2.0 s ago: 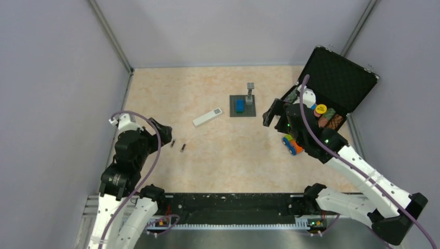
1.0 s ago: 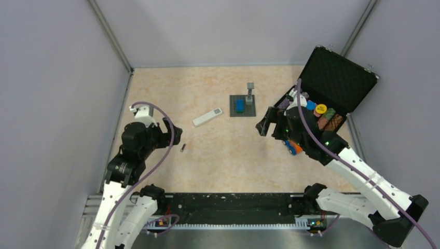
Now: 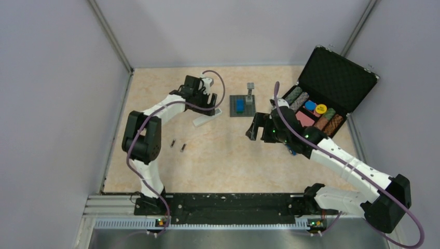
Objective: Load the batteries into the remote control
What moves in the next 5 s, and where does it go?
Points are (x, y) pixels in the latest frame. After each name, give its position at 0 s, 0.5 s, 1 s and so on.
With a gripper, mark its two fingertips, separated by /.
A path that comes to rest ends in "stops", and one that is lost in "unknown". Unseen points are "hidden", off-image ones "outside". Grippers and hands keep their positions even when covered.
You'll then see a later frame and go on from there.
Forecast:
white remote control: (208, 117) (208, 117) (208, 117) (209, 118) (211, 120) (222, 114) (225, 121) (226, 120) (223, 118) (220, 114) (216, 106)
robot's left gripper: (201, 109)/(214, 113) (205, 108)/(217, 112) (208, 112)/(220, 116) (209, 113)/(216, 115) (209, 116)/(215, 117) (218, 108)/(224, 104) (222, 118)/(226, 112) (223, 118)/(227, 112) (215, 119)/(224, 111) (207, 108)/(217, 106) (206, 106)/(214, 102)
robot's right gripper: (247, 133)/(265, 134) (246, 136)/(264, 137) (248, 137)/(265, 138) (248, 138)/(266, 139) (248, 138)/(265, 140) (235, 135)/(251, 136) (222, 130)/(235, 130) (226, 129)/(230, 129) (225, 132)/(228, 132) (221, 124)/(222, 125) (218, 117)/(219, 118)

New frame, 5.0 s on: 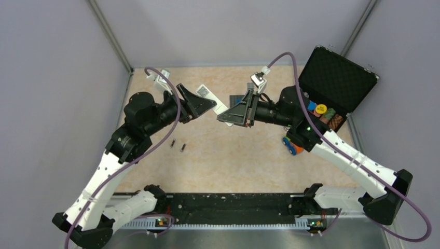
white remote control: (216, 105) (215, 112) (215, 116) (214, 117) (212, 119) (209, 118) (210, 119) (213, 119) stops
robot's left gripper: (206, 106)/(214, 101) (211, 109)/(213, 105) (209, 111)/(211, 105) (211, 109)/(211, 107) (208, 111)/(208, 108) (204, 112)/(204, 109) (203, 110)/(203, 107) (208, 112)/(208, 109) (208, 109)/(209, 106) (209, 109)/(209, 107) (206, 106)/(206, 104)
robot's right gripper: (218, 117)/(219, 118) (217, 124)/(218, 125) (217, 127)/(217, 128) (215, 128)/(216, 130) (218, 118)/(222, 126) (214, 116)/(217, 125) (215, 119)/(216, 124) (220, 124)/(220, 126) (222, 122)/(222, 124) stops

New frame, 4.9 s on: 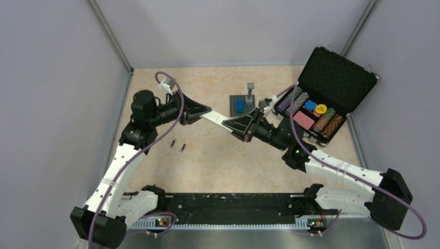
white remote control: (215, 118) (208, 105) (208, 111) (206, 113) (210, 118) (211, 119) (210, 119) (211, 123) (215, 128) (210, 127) (205, 134)
white battery cover: (225, 124) (219, 109) (218, 115) (216, 118) (220, 123) (222, 124) (224, 125) (225, 131) (227, 135) (226, 136) (232, 140)
robot's left gripper: (209, 109)/(209, 107) (200, 98)/(201, 96) (200, 104)/(201, 101) (200, 107)/(200, 104) (204, 110)/(204, 107) (205, 110)/(206, 107) (203, 110)/(204, 108) (203, 114)/(204, 112) (204, 117)/(206, 116) (205, 119)/(207, 118) (200, 126)/(202, 124)
robot's right gripper: (223, 122)/(223, 125) (222, 125)/(224, 131) (215, 112)/(219, 119) (209, 113)/(210, 117) (215, 119)/(215, 121) (217, 119)/(218, 122) (217, 121)/(219, 125) (217, 125)/(221, 131) (220, 129)/(224, 135) (223, 133)/(223, 134) (226, 133)/(226, 133)

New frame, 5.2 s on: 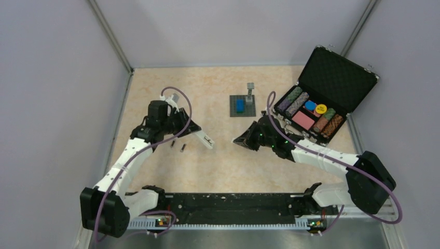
white remote control: (203, 137) (199, 138) (187, 133) hidden hidden hidden (116, 134) (138, 135) (181, 136) (208, 138) (214, 142)
white battery cover: (236, 142) (242, 151) (243, 153) (243, 153) hidden hidden hidden hidden hidden (243, 153) (243, 153)
small black battery: (184, 147) (184, 147) (184, 147) (184, 147) hidden hidden hidden hidden hidden (228, 137) (225, 146)
robot's left gripper: (197, 129)/(200, 128) (193, 131)/(196, 130) (185, 128)/(189, 126) (151, 126)/(155, 124) (123, 131)/(127, 128) (117, 133)/(121, 130) (110, 134)/(114, 130) (125, 134)/(129, 131) (178, 126)/(181, 126) (205, 127)/(206, 128) (212, 130)/(213, 129)
robot's right gripper: (235, 141)/(235, 141) (244, 149)/(249, 151) (245, 145)/(254, 147) (201, 147)/(210, 147) (179, 148)/(186, 148) (181, 147)/(187, 146) (185, 147)/(188, 146) (204, 152)/(204, 152) (229, 139)/(229, 139) (227, 132)/(227, 132) (224, 141)/(224, 141)

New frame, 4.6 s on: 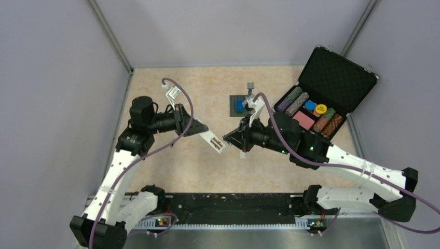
white remote control: (211, 139) (215, 144) (217, 149) (218, 153) stops
small black battery: (225, 140) (225, 149) (226, 154) (226, 158) stops
robot's left gripper: (206, 127)/(208, 127) (213, 135)/(214, 133) (215, 146)/(216, 143) (218, 145)/(219, 142) (219, 145)/(220, 143) stops
robot's right gripper: (225, 136)/(225, 135) (224, 144)/(224, 144) (226, 154)/(227, 154) (225, 157)/(226, 156) (224, 156)/(226, 155) (224, 156)/(227, 154) (227, 157)/(230, 155) stops

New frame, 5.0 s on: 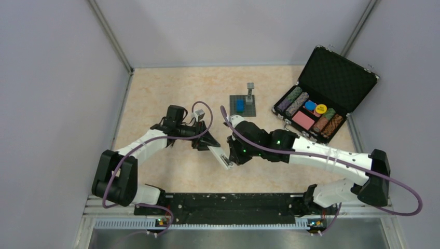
robot's right gripper: (230, 159)/(230, 158) (229, 160)/(230, 159) (230, 156)/(234, 155) (232, 165)/(236, 164) (231, 165)/(234, 165) (231, 164)/(234, 164) (230, 163)/(232, 163) (231, 163)/(232, 163) (230, 163)/(231, 163) (229, 165)/(230, 165) (229, 168)/(229, 168)

